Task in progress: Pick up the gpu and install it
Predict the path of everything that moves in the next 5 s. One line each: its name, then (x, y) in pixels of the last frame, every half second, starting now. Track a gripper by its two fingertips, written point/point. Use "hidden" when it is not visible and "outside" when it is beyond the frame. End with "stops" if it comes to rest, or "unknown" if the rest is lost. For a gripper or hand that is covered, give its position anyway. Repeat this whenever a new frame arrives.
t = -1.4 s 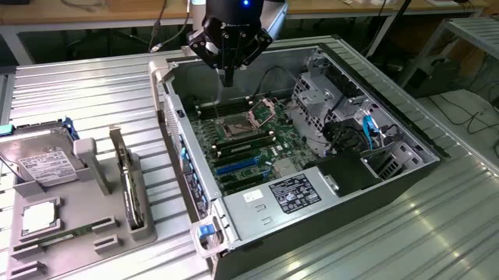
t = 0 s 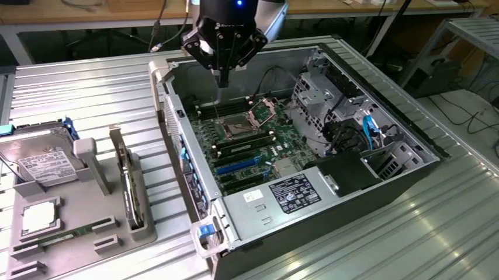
gripper: (222, 84)/(222, 84) (221, 84)/(221, 84) (219, 84)/(219, 84) (218, 85)/(217, 85) (217, 85)/(216, 85) (215, 85)/(215, 85) (213, 85)/(213, 85) (210, 86)/(210, 86) (207, 87)/(207, 87) stops

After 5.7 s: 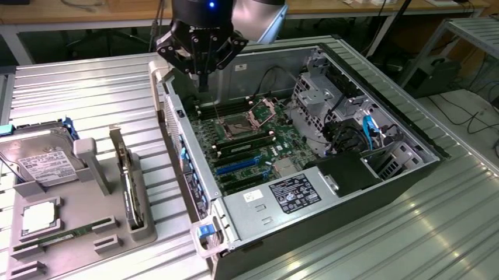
gripper: (202, 89)/(201, 89) (200, 92)/(200, 92) (199, 95)/(199, 95) (197, 97)/(196, 97) (193, 101)/(193, 101) (191, 104)/(190, 104) (186, 106)/(186, 106) (180, 108)/(179, 108) (174, 112)/(174, 112) (162, 115)/(162, 115) (149, 117)/(149, 117)

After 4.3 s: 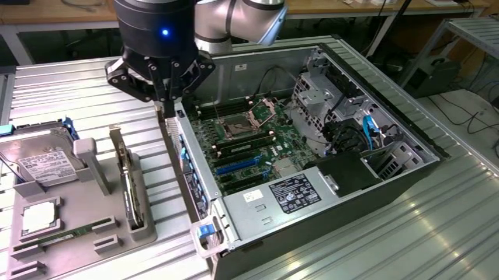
gripper: (167, 114)/(167, 114) (155, 116)/(155, 116) (141, 119)/(140, 119) (124, 123)/(123, 123) (110, 131)/(109, 131) (101, 135)/(100, 135) (99, 135)/(99, 135) (99, 135)/(99, 135) (99, 135)/(99, 135) (107, 134)/(90, 137) (114, 131)/(82, 139)

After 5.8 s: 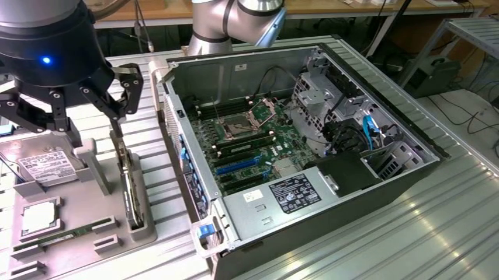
gripper: (117, 133)/(80, 142) (118, 136)/(82, 145) (120, 140)/(84, 149) (121, 145)/(87, 154) (122, 145)/(88, 154) (123, 147)/(89, 156) (124, 153)/(91, 161) (125, 156)/(93, 165) (126, 158)/(94, 167) (127, 161)/(95, 170) (128, 163)/(97, 172)

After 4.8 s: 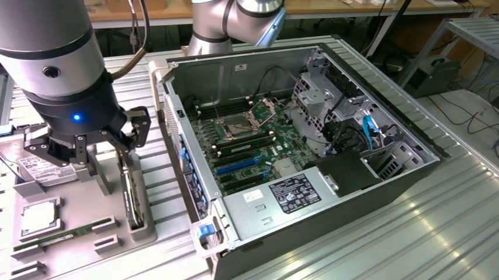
gripper: (128, 162)/(96, 171) (128, 165)/(97, 173) (129, 166)/(98, 175) (130, 167)/(99, 176) (130, 169)/(100, 177) (131, 171)/(101, 179) (132, 172)/(102, 180) (133, 174)/(104, 182) (134, 176)/(105, 184) stops

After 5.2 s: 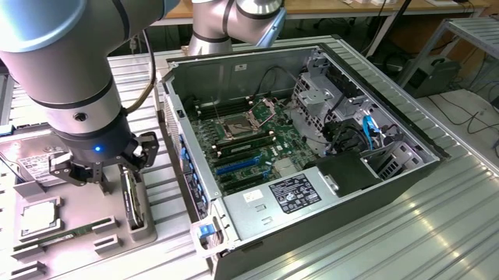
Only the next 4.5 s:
gripper: (137, 178)/(108, 187) (138, 179)/(110, 187) (139, 181)/(111, 189) (140, 183)/(113, 191) (141, 183)/(114, 192) (142, 185)/(115, 193) (142, 186)/(115, 194) stops

